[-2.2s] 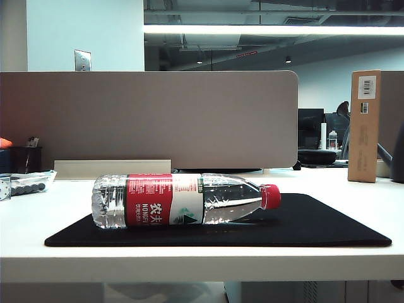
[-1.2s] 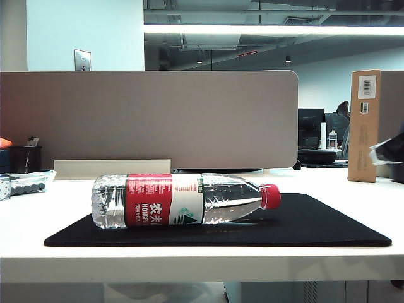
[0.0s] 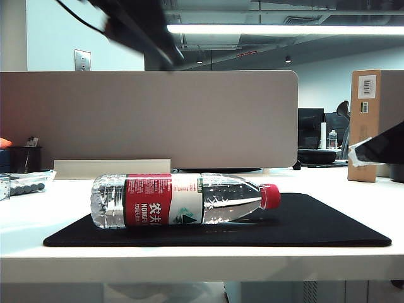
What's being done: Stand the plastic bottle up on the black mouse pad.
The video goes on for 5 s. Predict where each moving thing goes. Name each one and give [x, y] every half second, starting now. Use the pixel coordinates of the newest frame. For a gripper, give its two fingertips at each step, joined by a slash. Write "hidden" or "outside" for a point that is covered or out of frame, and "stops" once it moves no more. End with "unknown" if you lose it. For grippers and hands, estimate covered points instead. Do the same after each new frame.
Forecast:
clear plastic water bottle with red cap and label: [183, 200] [183, 200] [180, 200] [187, 194] [210, 173] [248, 120] [243, 109] [249, 121] [252, 133] [254, 138] [257, 138]
robot's left gripper: [168, 72]/[178, 66] [200, 153]/[206, 171] [208, 200]/[219, 216] [206, 214]/[212, 222] [235, 165]/[251, 166] [250, 97]/[267, 91] [241, 93]/[258, 85] [251, 106]/[269, 100] [247, 120]/[265, 114] [249, 120]/[267, 114] [251, 118]/[285, 111]
robot's right gripper: [358, 155]/[358, 155] [358, 150]/[358, 150] [359, 134]/[359, 134] [359, 130]/[359, 130] [359, 129]/[359, 129] [359, 127]/[359, 127] [359, 127]/[359, 127] [359, 127]/[359, 127] [359, 134]/[359, 134] [359, 142]/[359, 142] [359, 142]/[359, 142]

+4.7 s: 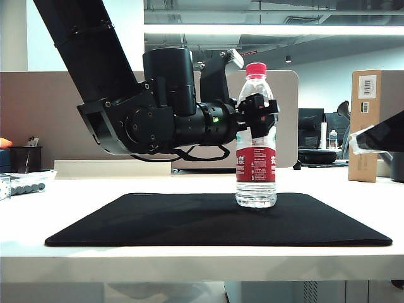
robot's left gripper: [253, 120]/[275, 115] [253, 114]/[289, 106] [232, 62]/[265, 51] outside outside outside outside outside outside outside outside
robot's right gripper: [359, 142]/[359, 142] [359, 142]/[359, 142] [361, 129]/[361, 129] [376, 101]/[376, 101] [397, 108]/[397, 108] outside stops

